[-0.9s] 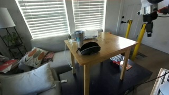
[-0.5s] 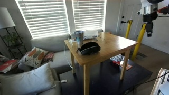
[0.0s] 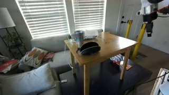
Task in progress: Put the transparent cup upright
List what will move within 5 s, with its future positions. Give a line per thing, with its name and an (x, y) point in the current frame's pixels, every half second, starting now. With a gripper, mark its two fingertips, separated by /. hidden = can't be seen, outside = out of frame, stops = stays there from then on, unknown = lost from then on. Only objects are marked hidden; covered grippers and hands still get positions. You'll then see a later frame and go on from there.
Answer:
gripper: (150, 33)/(149, 36) (150, 33)/(148, 36) (134, 22)/(132, 26) (115, 19)/(110, 23) (100, 21)/(93, 25) (100, 21)/(93, 24) (95, 26)/(89, 29) (91, 28)/(84, 30) (91, 29)/(84, 32) (94, 28)/(88, 32) (93, 29)/(91, 31)

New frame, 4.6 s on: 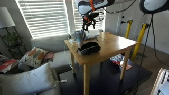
transparent plastic cup: (92, 34) (91, 33) (91, 33) (92, 32) (94, 30) (100, 27) (106, 28) (109, 29) (111, 30) stops
gripper: (94, 28)/(89, 32) (93, 29)/(91, 31) (93, 27)/(93, 28) (95, 27)/(95, 27) (97, 26)/(97, 26) (104, 23)/(103, 24) (113, 27)/(113, 27) (116, 30)/(116, 30) (116, 30)/(113, 29) (119, 22)/(112, 21) (116, 11)/(108, 10)

